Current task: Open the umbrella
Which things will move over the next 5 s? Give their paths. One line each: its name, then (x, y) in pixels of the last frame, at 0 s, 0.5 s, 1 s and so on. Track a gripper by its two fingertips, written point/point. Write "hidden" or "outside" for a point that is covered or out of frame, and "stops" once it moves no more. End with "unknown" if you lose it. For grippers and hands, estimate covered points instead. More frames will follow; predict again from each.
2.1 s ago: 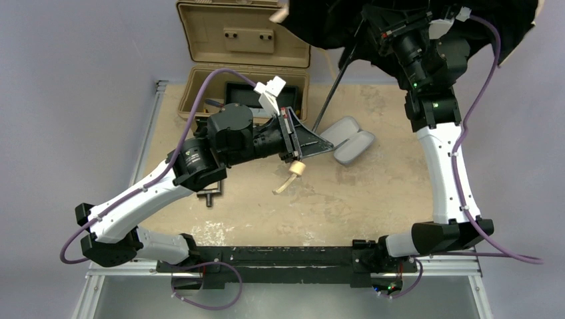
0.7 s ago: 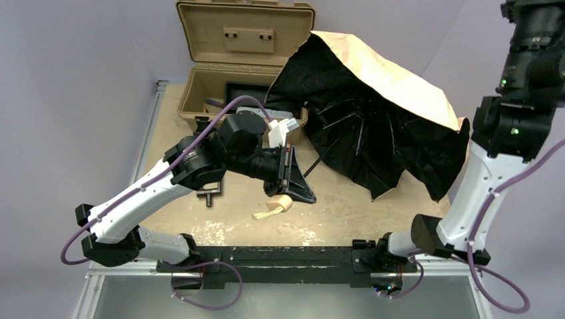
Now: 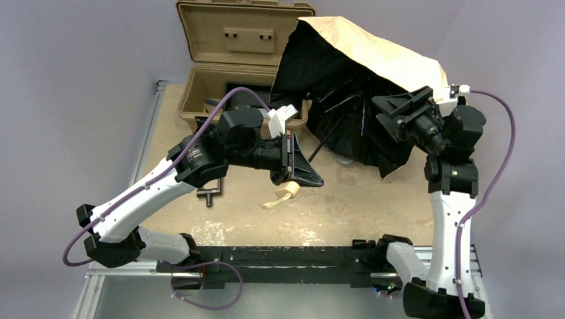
beige and black umbrella: (360, 93) (361, 92) (362, 90) (358, 85) (354, 76) (364, 60) (390, 40) (394, 28) (399, 21) (406, 40) (406, 56)
robot's left gripper: (321, 182)/(323, 181) (323, 180)/(324, 179) (321, 179)/(323, 179) (322, 178)/(323, 177) (321, 177)/(322, 177) (329, 184)/(330, 183) (338, 192)/(339, 192) (342, 184)/(343, 184) (346, 185)/(347, 185) (335, 210)/(345, 214) (347, 214)/(348, 214)
robot's right gripper: (374, 98)/(378, 114) (347, 96)/(346, 109) (347, 97)/(343, 108) (347, 89)/(343, 96) (344, 84)/(342, 87) (364, 61)/(362, 63) (384, 40)/(382, 42) (389, 14)/(386, 17) (395, 14)/(392, 16) (397, 55)/(395, 57) (390, 69)/(389, 73)

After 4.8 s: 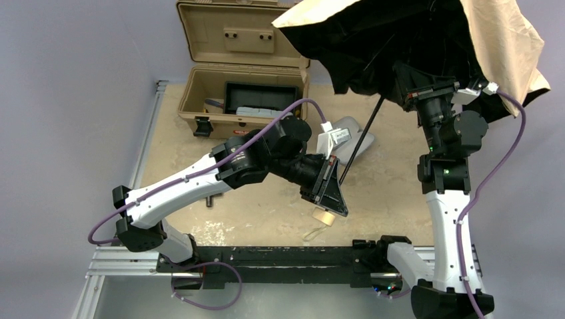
beige and black umbrella: (411, 53) (397, 62) (398, 55) (400, 41) (410, 43) (421, 45) (428, 46) (421, 46) (424, 31) (411, 25) (418, 16)
robot's left gripper: (346, 211)/(347, 211) (351, 220)/(352, 221) (347, 219)/(348, 219) (344, 195)/(345, 196) (337, 195)/(337, 196) (314, 226)/(335, 239) (310, 148)/(324, 161) (348, 174)/(365, 182) (358, 212)/(358, 212) (348, 202)/(348, 203) (347, 200)/(348, 201)
robot's right gripper: (397, 62)/(396, 64) (370, 72)/(368, 76) (367, 62)/(366, 65) (378, 11)/(375, 16) outside (411, 14)/(407, 18) (402, 42)/(398, 44) (388, 39)/(385, 43) (397, 12)/(393, 16) outside outside

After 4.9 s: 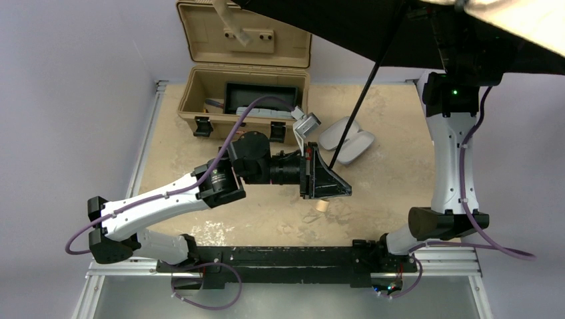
beige and black umbrella: (419, 11) (414, 42) (408, 52) (407, 52) (389, 66) (392, 76) (399, 79) (407, 46) (407, 19) (410, 13) (393, 20)
robot's left gripper: (348, 199)/(349, 200) (332, 214)/(337, 218) (320, 204)/(338, 218) (345, 206)/(361, 216) (355, 206)/(356, 206) (345, 190)/(347, 190) (336, 186)/(337, 186) (342, 176)/(344, 176) (338, 181)/(339, 181) (341, 181)/(342, 181) (336, 190)/(343, 195)
robot's right gripper: outside outside (397, 25)/(394, 29) (399, 18)/(395, 22) (370, 49)/(365, 59) (361, 79)/(361, 83) (365, 86)/(364, 89) (372, 51)/(371, 53) outside outside outside

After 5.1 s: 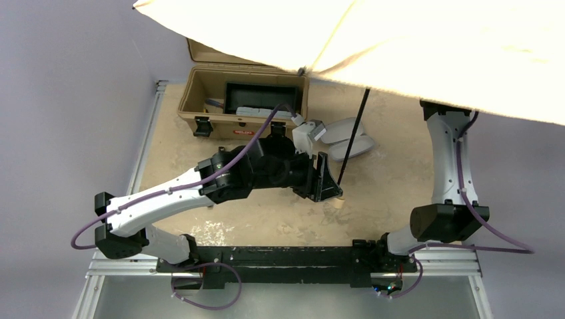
beige and black umbrella: (388, 22) (384, 37) (375, 58) (366, 78) (365, 90) (380, 62) (398, 60) (427, 74) (446, 63) (447, 85) (450, 93)
robot's left gripper: (328, 190)/(340, 196) (307, 189)/(331, 201) (340, 196)/(344, 199) (352, 187)/(357, 192) (364, 192)/(368, 197) (333, 196)/(350, 207) (283, 182)/(311, 194) (251, 164)/(276, 176) (186, 160)/(215, 168) (180, 156)/(213, 157) (165, 146)/(198, 139)
robot's right gripper: outside (387, 3)/(385, 3) (389, 0)/(387, 0) outside outside (383, 3)/(381, 2) (403, 6)/(402, 6) (422, 6)/(422, 7) (419, 21)/(420, 22) (432, 58)/(433, 60) (449, 71)/(450, 74)

